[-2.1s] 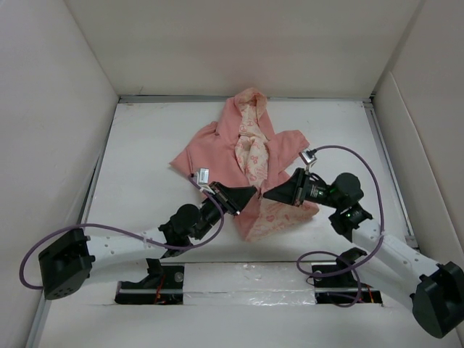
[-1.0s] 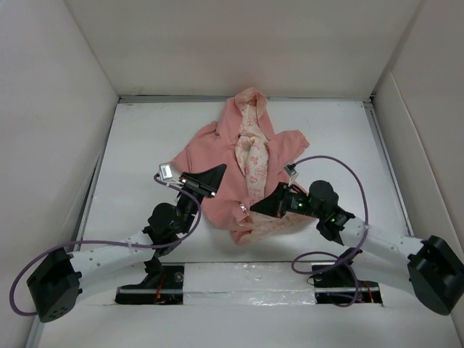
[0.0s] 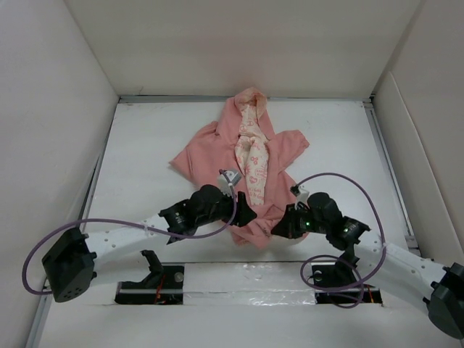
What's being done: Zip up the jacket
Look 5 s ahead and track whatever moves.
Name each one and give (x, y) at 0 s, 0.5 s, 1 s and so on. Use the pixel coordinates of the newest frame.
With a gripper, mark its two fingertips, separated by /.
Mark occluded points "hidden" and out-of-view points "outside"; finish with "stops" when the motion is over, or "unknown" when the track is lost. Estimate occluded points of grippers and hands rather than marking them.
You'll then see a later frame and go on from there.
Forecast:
pink hooded jacket: (246, 170) (246, 170) (245, 163) (245, 156) stops
robot's left gripper: (245, 210)/(255, 214) (227, 182)/(244, 181) (240, 176)/(243, 176) (233, 152)/(235, 151) (221, 155)/(224, 154) (198, 139)/(206, 135) (248, 184)/(255, 184) (256, 197)/(270, 194) (247, 202)/(262, 198) (245, 196)/(260, 191) (242, 188)/(246, 187)
robot's right gripper: (271, 231)/(271, 231) (271, 235)/(271, 235) (270, 233)/(270, 233) (266, 223)/(266, 223) (271, 225)/(271, 225) (275, 247)/(275, 247) (279, 204)/(279, 204) (300, 191)/(301, 191) (296, 198)/(297, 198) (293, 204)/(294, 204) (291, 209)/(293, 208)

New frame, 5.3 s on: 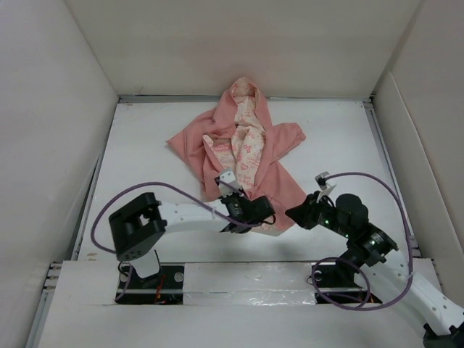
robot's left gripper: (237, 197)/(240, 196) (220, 209)/(222, 208) (218, 215)/(219, 214) (214, 230)/(216, 228) (217, 228)/(218, 227) (217, 227)/(219, 225) (218, 226)/(220, 225) (219, 225)/(221, 224) (219, 227)/(221, 225) (218, 225)/(220, 223) (213, 235)/(221, 229)
robot's right gripper: (285, 212)/(286, 211) (261, 214)/(263, 212) (236, 220)/(237, 218) (219, 222)/(223, 217) (220, 229)/(225, 224) (222, 230)/(227, 224) (225, 232)/(231, 224) (225, 236)/(230, 230) (222, 235)/(226, 230) (219, 238)/(224, 230) (228, 226)/(232, 216)

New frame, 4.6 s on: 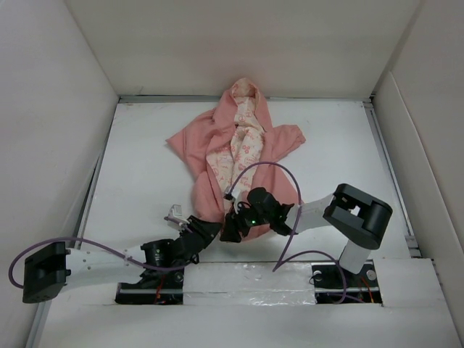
robot's left gripper: (217, 226)/(220, 223) (214, 235)/(223, 229) (219, 236)/(223, 233) (222, 231)/(224, 229) (223, 219)/(224, 217) (220, 213)/(222, 212) stops
robot's right gripper: (220, 238)/(224, 229) (231, 223)/(235, 212) (239, 221)/(245, 211) (240, 219)/(240, 219) (229, 222)/(232, 215) (230, 211)/(231, 204) (229, 209)/(229, 202) (226, 209)/(225, 204) stops

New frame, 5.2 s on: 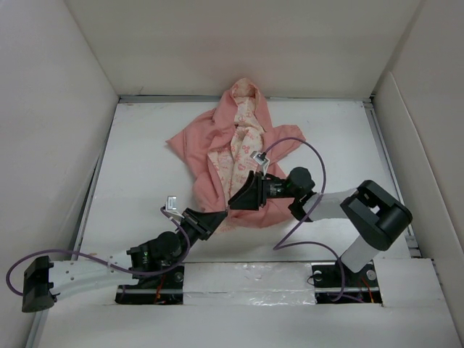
robot's right gripper: (229, 205)/(228, 201) (228, 207)/(227, 204) (226, 210)/(225, 207) (226, 209)/(225, 208) (225, 207)/(225, 207) (225, 203)/(225, 203) (227, 202)/(227, 202) (226, 204)/(226, 204) (227, 203)/(227, 203) (229, 177)/(229, 177) (248, 107)/(248, 107)

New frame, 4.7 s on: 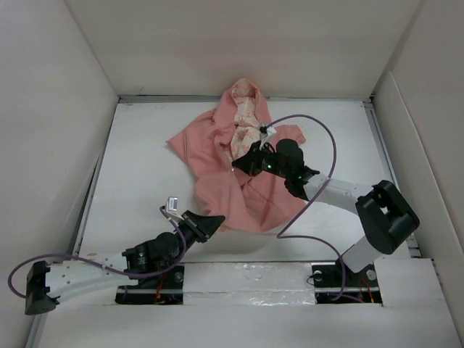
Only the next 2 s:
pink hooded jacket: (240, 159) (243, 154) (247, 148) (271, 131) (278, 134)
robot's left gripper: (223, 217)/(224, 217) (212, 208)/(213, 207) (193, 196)/(195, 196) (187, 193)/(189, 192) (197, 185)/(219, 182)
robot's right gripper: (234, 160)/(234, 160) (253, 86)/(253, 86) (264, 53)/(264, 53) (339, 70)/(339, 70) (304, 85)/(326, 91)

